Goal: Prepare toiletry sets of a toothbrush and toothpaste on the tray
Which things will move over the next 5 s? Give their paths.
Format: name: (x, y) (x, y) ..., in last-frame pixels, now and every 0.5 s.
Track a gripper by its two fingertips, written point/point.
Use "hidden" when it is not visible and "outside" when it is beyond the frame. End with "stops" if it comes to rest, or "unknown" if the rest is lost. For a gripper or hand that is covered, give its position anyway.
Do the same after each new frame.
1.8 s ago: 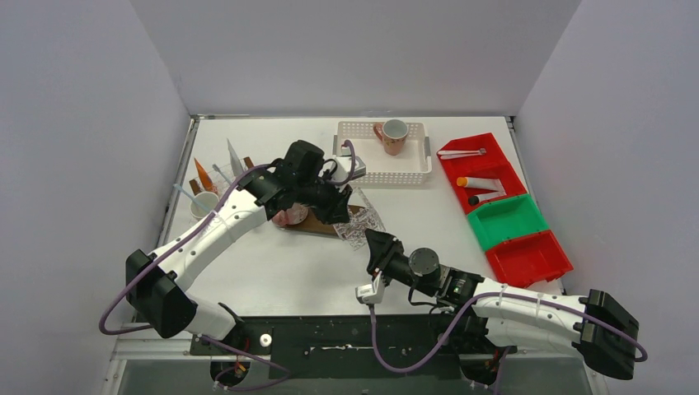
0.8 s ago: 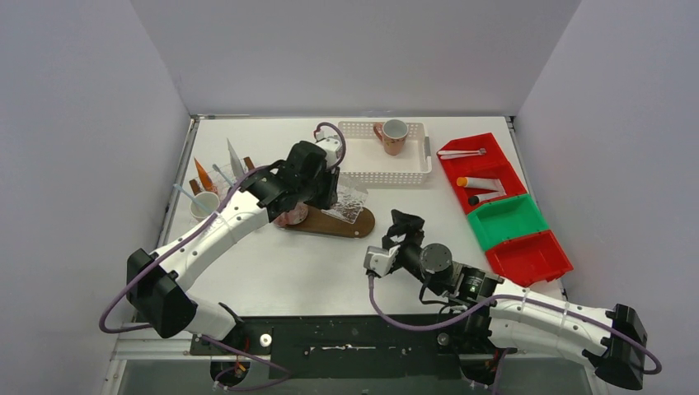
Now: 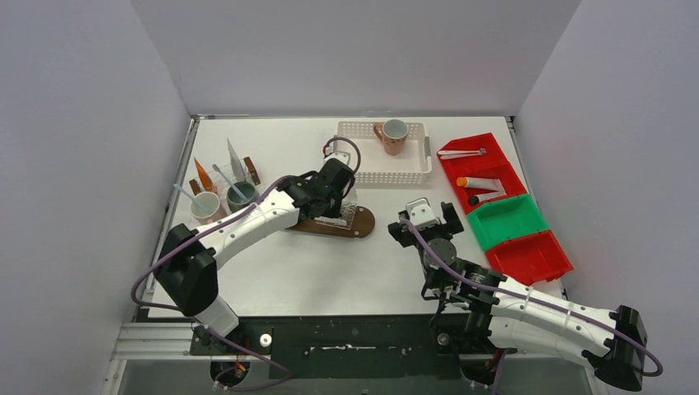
clear textured acrylic holder: (336, 207) (328, 211) (325, 210) stops
robot's left gripper: (329, 208)/(333, 209) (325, 213)/(328, 213) (319, 212)/(323, 213) (317, 213)/(325, 213) (314, 210)/(329, 211) (290, 185)/(319, 185) (259, 182)/(293, 183) (259, 185)/(292, 189) (255, 184)/(289, 189) stops
robot's right gripper: (407, 215)/(440, 204) (412, 211)/(446, 204) (412, 211)/(446, 204) (412, 211)/(447, 204) (413, 211)/(448, 205) (417, 207)/(454, 202) (420, 184)/(457, 183) (418, 155)/(449, 162) (407, 133)/(427, 144) (398, 132)/(412, 141) (406, 141)/(407, 141)

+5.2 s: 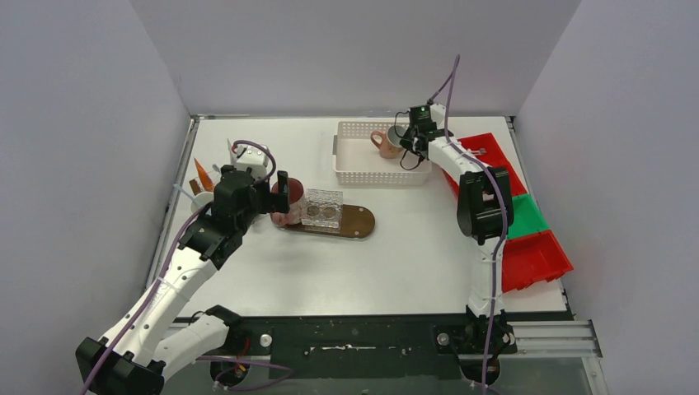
salmon mug with pale interior: (391, 142) (394, 136) (393, 145) (372, 176) (362, 200) (358, 208) stops
robot's right gripper: (406, 142)/(407, 142) (412, 134)/(413, 134) (407, 137)/(408, 137) (378, 162)/(379, 161) (364, 183)/(364, 182) (359, 194)/(360, 193) (356, 195)/(357, 194) (355, 198)/(356, 196) (352, 196)/(358, 186) (372, 170)/(395, 152) (415, 164)/(449, 165)

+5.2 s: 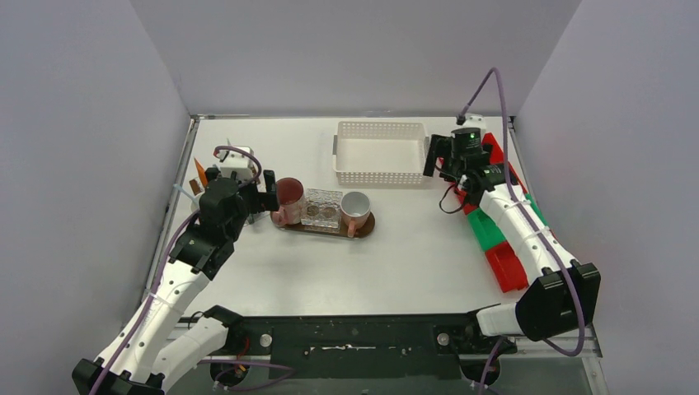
white toothpaste tube with orange cap: hidden (479, 183) (479, 183) (479, 183) (483, 183) (490, 175) hidden hidden hidden (413, 163) (387, 175)
robot's left gripper: (240, 183)/(274, 184) (241, 183)/(275, 184) (241, 183)/(275, 184) (242, 184)/(276, 186) (242, 185)/(276, 186) (242, 184)/(276, 186) (243, 184)/(277, 186) (250, 185)/(283, 187) (272, 168)/(303, 172) (303, 167)/(330, 169) (332, 165)/(357, 166)
robot's right gripper: (431, 165)/(463, 172) (460, 166)/(480, 180) (465, 175)/(476, 186) (458, 179)/(468, 189) (461, 180)/(468, 187) (471, 167)/(477, 175) (469, 181)/(476, 188) (452, 182)/(460, 185) (425, 183)/(434, 181) (401, 195)/(408, 189) (383, 212)/(388, 203)

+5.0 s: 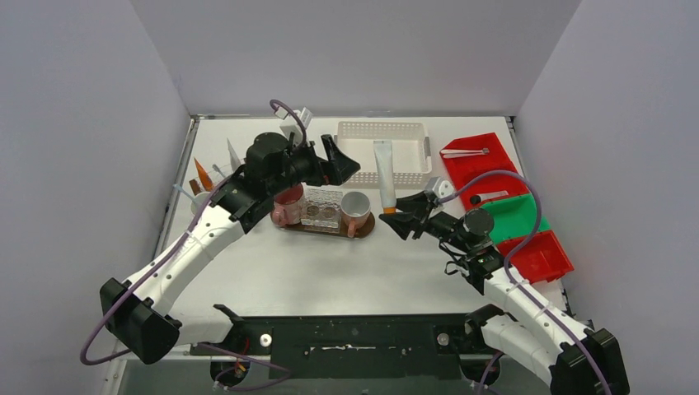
white toothpaste tube with orange cap: (384, 176) (376, 185) (370, 194) (356, 191) (338, 186) (320, 179) (312, 173) (314, 175) (315, 181) stops
robot's left gripper: (334, 164)/(358, 165) (353, 159)/(374, 159) (364, 166)/(374, 165) (371, 165)/(371, 165) (342, 157)/(342, 157) (321, 163)/(321, 163) (309, 149)/(309, 149) (313, 155)/(313, 155) (321, 164)/(321, 164) stops
robot's right gripper: (382, 213)/(387, 204) (372, 227)/(376, 217) (371, 230)/(375, 220) (373, 228)/(378, 217) (379, 219)/(396, 197) (386, 215)/(409, 191) stops

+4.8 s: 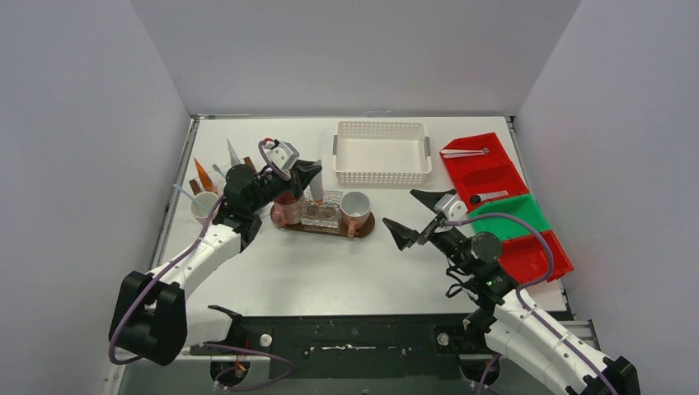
robot's left gripper: (320, 165)/(320, 165) (321, 169)/(321, 169) (322, 176)/(322, 176) (324, 178)/(324, 178) (324, 180)/(325, 180) (323, 179)/(325, 181) (316, 170)/(326, 182) (293, 151)/(319, 170) (277, 147)/(307, 159) (265, 159)/(297, 168) (260, 159)/(292, 167)
robot's right gripper: (385, 218)/(410, 192) (385, 218)/(410, 193) (385, 218)/(410, 192) (384, 219)/(409, 194) (384, 219)/(409, 194) (385, 219)/(409, 194) (385, 219)/(410, 194) (389, 191)/(419, 178) (421, 170)/(452, 176) (456, 170)/(479, 184) (463, 188)/(478, 199)

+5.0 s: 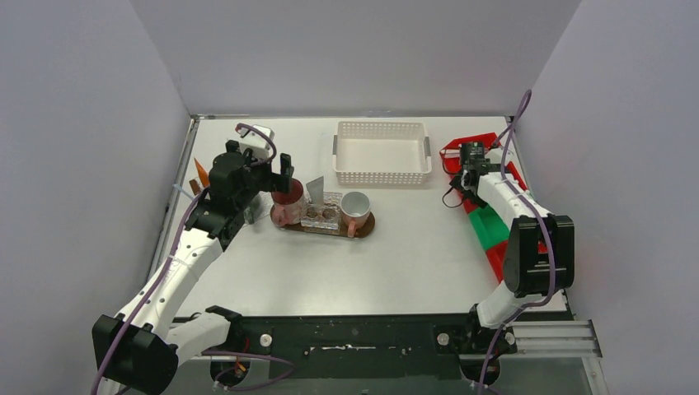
white toothpaste tube with black cap: hidden hidden hidden hidden hidden hidden hidden (441, 165) (406, 175) (377, 192) (367, 201)
robot's left gripper: (259, 159)/(292, 167) (259, 158)/(292, 167) (259, 158)/(291, 167) (259, 158)/(291, 167) (259, 158)/(291, 167) (260, 158)/(292, 166) (271, 159)/(301, 167) (285, 156)/(311, 163) (321, 163)/(344, 173) (335, 169)/(356, 173) (345, 167)/(359, 168)
robot's right gripper: (463, 189)/(478, 200) (463, 188)/(476, 199) (468, 183)/(480, 197) (470, 187)/(477, 196) (472, 186)/(478, 193) (475, 183)/(481, 190) (459, 180)/(468, 185) (433, 186)/(442, 185) (406, 202)/(414, 196) (381, 222)/(387, 212) (372, 227)/(378, 217)

